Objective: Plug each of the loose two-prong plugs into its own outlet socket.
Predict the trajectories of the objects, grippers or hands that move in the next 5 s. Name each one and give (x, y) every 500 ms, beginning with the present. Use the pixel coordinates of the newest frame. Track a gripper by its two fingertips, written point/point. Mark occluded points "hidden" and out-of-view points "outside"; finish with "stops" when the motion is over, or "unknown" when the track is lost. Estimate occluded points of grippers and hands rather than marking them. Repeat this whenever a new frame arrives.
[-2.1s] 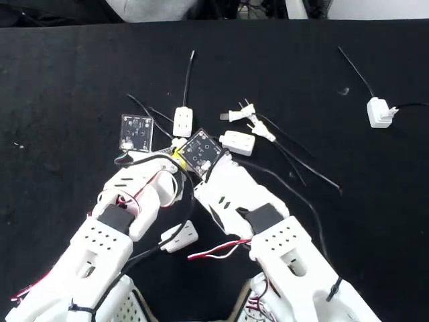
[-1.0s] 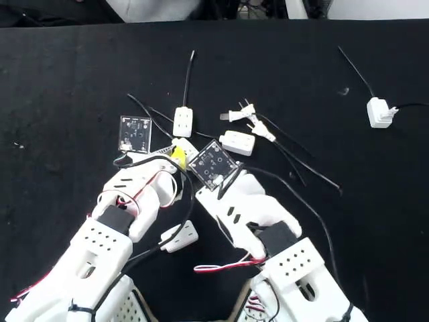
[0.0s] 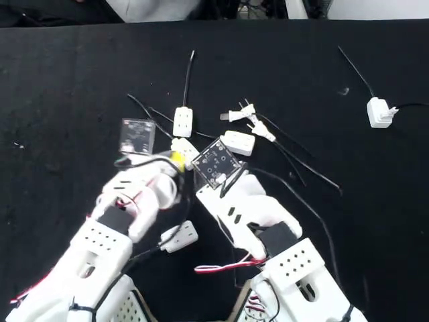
white two-prong plug with black cord: hidden (206, 184) (205, 184) hidden (212, 175) hidden hidden hidden hidden hidden hidden
left gripper: (172, 152)/(175, 152) (145, 149)/(149, 148) (139, 148)/(143, 147) (139, 148)/(143, 147) (139, 148)/(143, 147) (139, 148)/(143, 147) (143, 150)/(147, 148) stops
right gripper: (196, 174)/(204, 168) (203, 187)/(212, 181) (203, 190)/(213, 183) (205, 189)/(215, 181) (210, 182)/(220, 176) (205, 175)/(214, 168) (205, 178)/(214, 171) (208, 184)/(215, 176) (219, 170)/(222, 160) (217, 172)/(221, 162) (214, 182)/(218, 172)

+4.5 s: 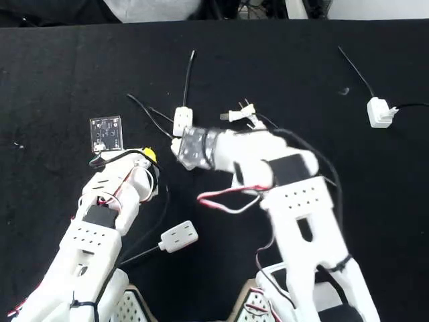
right gripper: (217, 172)/(221, 162) (214, 182)/(218, 172) (211, 193)/(215, 182) (209, 200)/(213, 190) (207, 197)/(212, 186) (206, 195)/(211, 184) (211, 191)/(214, 180) (208, 201)/(212, 191) stops

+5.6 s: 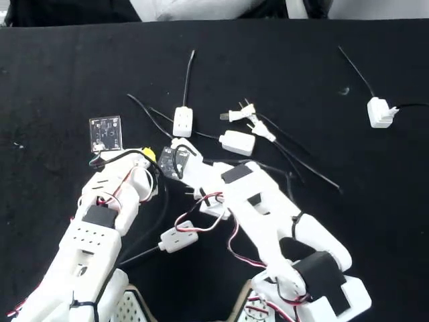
white two-prong plug with black cord: (202, 195) (202, 195) (198, 186) (221, 175) (218, 189) (216, 199) (214, 194) (214, 190) (213, 190) (212, 192) hidden
right gripper: (206, 202)/(210, 191) (206, 201)/(209, 191) (202, 193)/(206, 183) (223, 184)/(229, 174) (221, 196)/(227, 187) (219, 206)/(224, 195) (217, 200)/(222, 190) (218, 197)/(222, 186) (218, 196)/(222, 186) (217, 200)/(219, 190) (217, 202)/(219, 192)

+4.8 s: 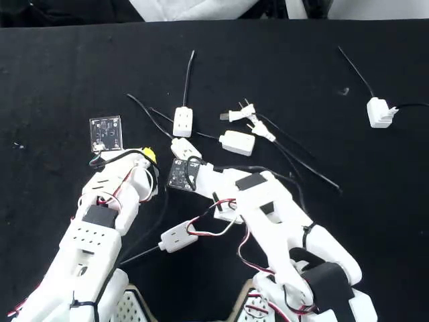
white two-prong plug with black cord: hidden (212, 193) (212, 197) hidden (214, 158) stops
left gripper: (143, 150)/(147, 148) (143, 150)/(147, 148) (143, 150)/(147, 148) (143, 150)/(147, 148) (143, 150)/(147, 149) (158, 149)/(162, 150) (178, 148)/(181, 150) (197, 148)/(201, 150) (200, 148)/(204, 150) (195, 147)/(199, 148) (187, 142)/(191, 142)
right gripper: (218, 204)/(220, 193) (217, 200)/(218, 189) (216, 203)/(217, 192) (213, 186)/(218, 177) (213, 169)/(221, 162) stops

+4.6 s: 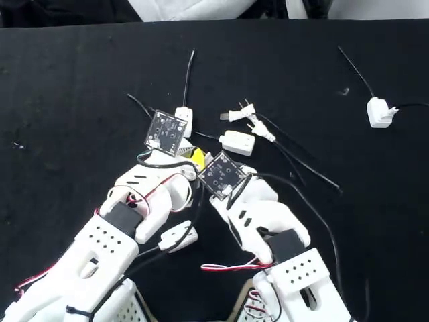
white two-prong plug with black cord: (212, 162) (212, 160) (212, 157) (213, 158) (214, 158) (213, 158) (212, 158) (210, 173) (198, 182) hidden (216, 222)
left gripper: (194, 147)/(198, 148) (185, 140)/(189, 141) (177, 134)/(181, 135) (179, 122)/(184, 123) (200, 131)/(204, 132) (197, 135)/(202, 136) (194, 139)/(199, 140) (151, 140)/(156, 141) (102, 157)/(106, 157) (96, 156)/(100, 156) (96, 156)/(100, 155)
right gripper: (212, 169)/(222, 162) (212, 168)/(222, 160) (212, 166)/(222, 158) (212, 166)/(222, 158) (212, 166)/(222, 158) (212, 166)/(221, 158) (214, 168)/(221, 160) (211, 183)/(220, 177) (208, 195)/(216, 185) (231, 208)/(244, 184) (225, 209)/(238, 188)

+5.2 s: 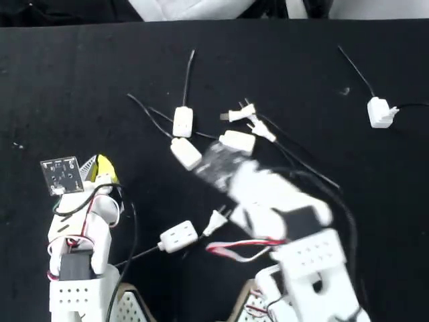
white two-prong plug with black cord: (216, 222) (214, 224) (213, 225) (213, 227) (214, 228) (216, 228) (218, 227) (232, 222) (260, 211) (264, 197) hidden
right gripper: (223, 210)/(236, 189) (208, 219)/(226, 203) (207, 224)/(226, 213) (210, 228)/(225, 214) (216, 233)/(221, 217) (221, 234)/(217, 220) (222, 232)/(218, 221) (236, 227)/(233, 216) (263, 216)/(262, 205) (264, 204)/(268, 192) (253, 198)/(259, 182)

